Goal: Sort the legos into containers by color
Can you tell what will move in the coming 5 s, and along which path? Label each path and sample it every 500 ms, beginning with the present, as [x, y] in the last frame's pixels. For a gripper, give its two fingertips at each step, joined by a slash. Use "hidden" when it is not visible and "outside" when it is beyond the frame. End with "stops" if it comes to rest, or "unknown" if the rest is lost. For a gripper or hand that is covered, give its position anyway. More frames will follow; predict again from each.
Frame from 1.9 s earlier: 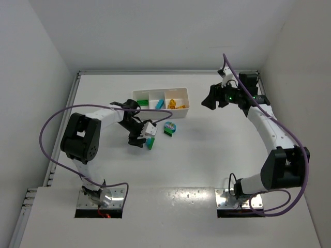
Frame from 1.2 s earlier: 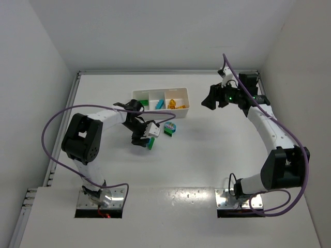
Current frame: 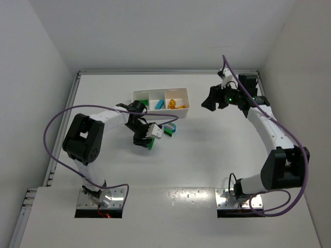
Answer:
flat green lego brick: [151, 144] [151, 144] [156, 133] [164, 115] [167, 114] [169, 114] [170, 115] [172, 114] [174, 113] [181, 107] [188, 102]
small blue lego brick: hidden hidden [154, 133] [162, 116] [164, 115] [167, 115] [168, 116] hidden hidden [160, 116] [157, 109]
robot's left gripper: [150, 138]/[147, 147] [150, 141]/[148, 147] [154, 129]/[154, 134] [161, 113]/[162, 119] [163, 112]/[165, 118] [166, 112]/[167, 118] [166, 112]/[168, 118] [167, 112]/[168, 118] [170, 110]/[171, 116] [169, 110]/[170, 116] [153, 109]/[156, 114]
robot's right gripper: [202, 104]/[211, 100] [202, 104]/[211, 100] [194, 107]/[200, 106] [180, 106]/[183, 108] [170, 111]/[174, 112] [168, 110]/[171, 111] [172, 110]/[175, 111] [171, 111]/[174, 112] [170, 111]/[172, 111] [172, 112]/[173, 112] [185, 102]/[187, 102]

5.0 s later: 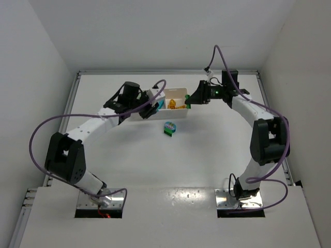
flat green lego brick: [188, 101] [189, 98] [178, 93] [154, 97] [139, 103] hidden hidden [142, 104] stops
robot's left gripper: [153, 107]/[156, 112] [156, 93]/[160, 97] [149, 89]/[161, 96] [111, 73]/[126, 74] [111, 87]/[126, 89] [138, 101]/[147, 112] [165, 125]/[175, 134] [166, 130]/[178, 137] [163, 129]/[175, 136] [162, 130]/[173, 136] [167, 129]/[175, 134]
robot's right gripper: [185, 102]/[187, 102] [187, 100]/[189, 100] [181, 93]/[183, 92] [144, 96]/[146, 94] [137, 103]/[143, 99] [153, 90]/[162, 86] [200, 109]/[213, 106] [210, 108]/[223, 106] stops

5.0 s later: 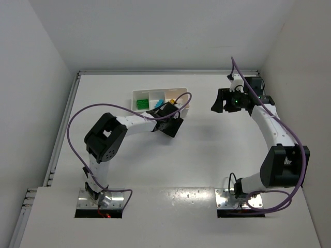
rounded blue printed lego: hidden [169, 131] [172, 120] [175, 121] [176, 120] [180, 109] [184, 96] [177, 93] [165, 90] [156, 100] [155, 99]
robot's left gripper: [166, 129]/[175, 134] [165, 132]/[172, 137] [165, 122]/[172, 127] [168, 123]/[175, 129] [170, 122]/[176, 129] [158, 123]/[165, 129] [142, 96]/[150, 99] [137, 99]/[146, 101] [120, 82]/[136, 82] [110, 83]/[127, 83] [109, 85]/[126, 85]
robot's right gripper: [212, 109]/[223, 107] [206, 111]/[216, 109] [190, 116]/[193, 118] [177, 116]/[181, 117] [171, 117]/[173, 118] [176, 108]/[178, 108] [181, 94]/[183, 94] [177, 93]/[180, 92] [161, 89]/[164, 87] [154, 99]/[158, 98] [160, 87]/[172, 80]

